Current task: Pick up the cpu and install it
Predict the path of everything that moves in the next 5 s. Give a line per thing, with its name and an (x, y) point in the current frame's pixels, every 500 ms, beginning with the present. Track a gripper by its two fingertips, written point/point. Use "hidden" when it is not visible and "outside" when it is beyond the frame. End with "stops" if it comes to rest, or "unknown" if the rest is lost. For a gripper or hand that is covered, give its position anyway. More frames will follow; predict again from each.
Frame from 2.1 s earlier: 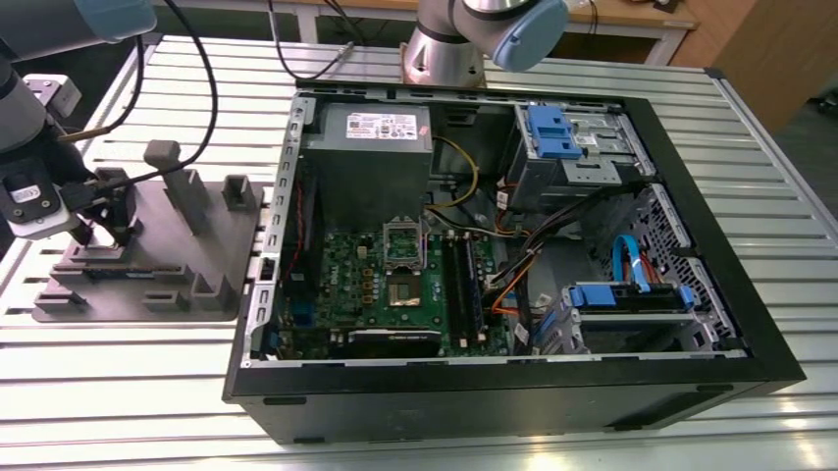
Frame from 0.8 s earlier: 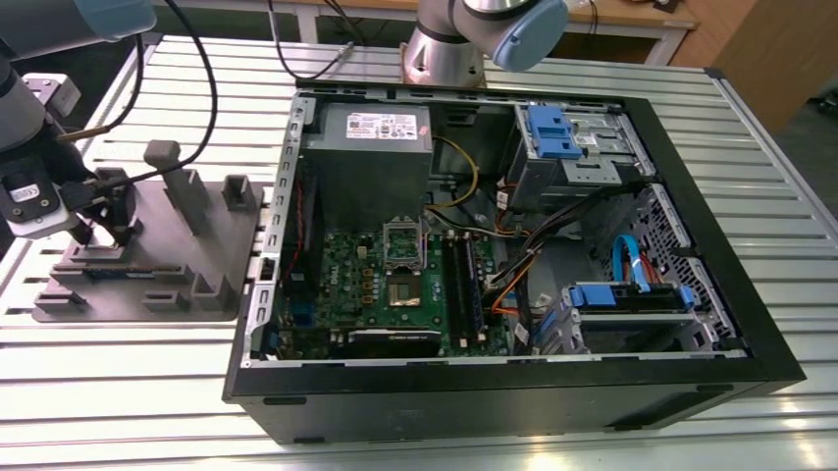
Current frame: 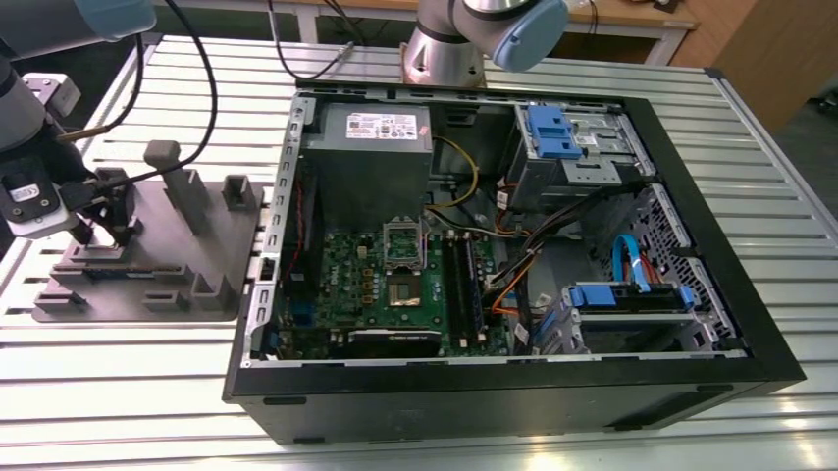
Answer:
silver square CPU: (101, 237) (99, 235) (96, 232) (94, 230) (93, 228) (92, 227) stops
gripper: (129, 249)/(97, 250) (129, 249)/(97, 249) (127, 246)/(95, 247) (124, 243)/(92, 243) (121, 239)/(88, 240) stops

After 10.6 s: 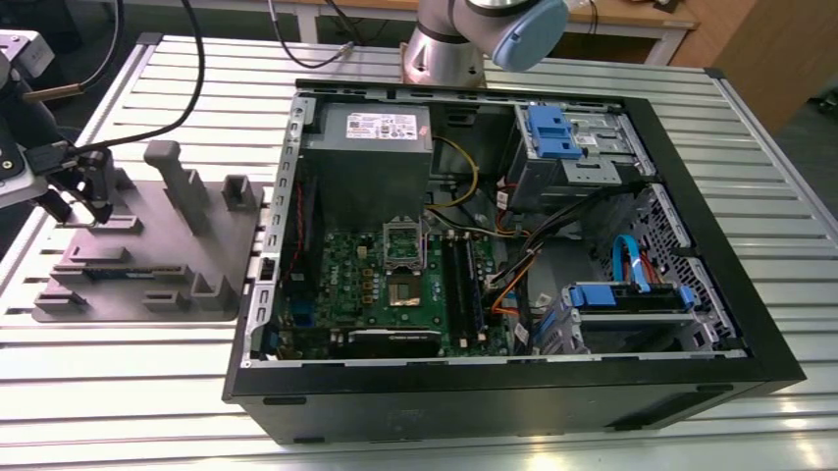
silver square CPU: (80, 213) (79, 212) (78, 212) (77, 211) (76, 209) (76, 208) (74, 206) (69, 201) (62, 194) (50, 181) (37, 168)
gripper: (110, 228)/(76, 228) (109, 227)/(75, 227) (108, 226)/(74, 226) (107, 225)/(73, 225) (105, 223)/(71, 223) (104, 221)/(70, 222) (103, 219)/(68, 220) (100, 217)/(65, 217) (94, 209)/(58, 210) (83, 196)/(45, 196) (71, 182)/(32, 182)

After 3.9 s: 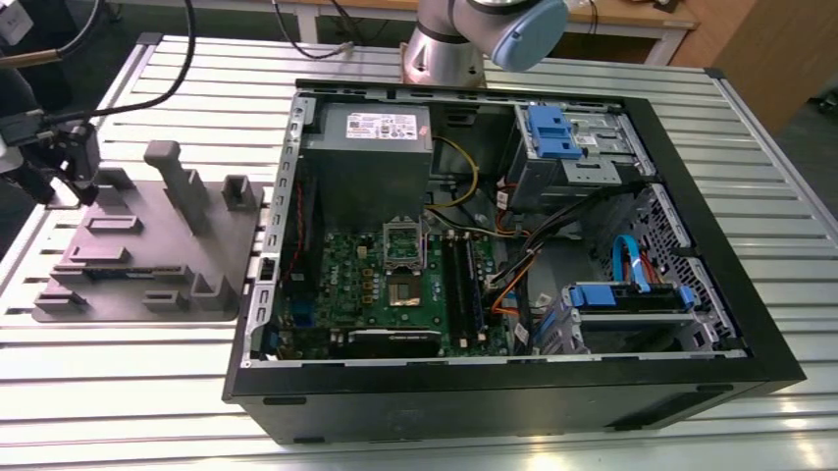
silver square CPU: (64, 196) (53, 184) (40, 171) (25, 155) (10, 139) (3, 130) hidden hidden hidden hidden hidden
gripper: (96, 212)/(60, 212) (85, 199)/(48, 199) (73, 185)/(34, 185) (61, 171)/(21, 171) (49, 156)/(7, 156) (38, 143)/outside (26, 130)/outside (14, 116)/outside (7, 107)/outside stops

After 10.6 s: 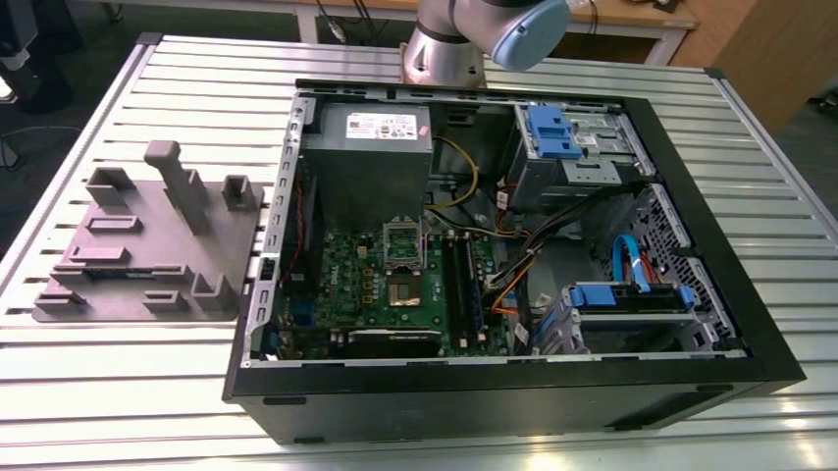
silver square CPU: (0, 90) (8, 90) (16, 89) (16, 89) (17, 90) (17, 90) (18, 90) (26, 92) (35, 94) (43, 97) (52, 101)
gripper: (34, 107)/outside (37, 107)/outside (54, 108)/(7, 108) (56, 109)/(9, 109) (55, 110)/(9, 110) (55, 110)/(9, 110) (55, 110)/(9, 110) (61, 110)/(15, 110) (72, 110)/(25, 110) (84, 111)/(38, 110) (90, 116)/(44, 116)

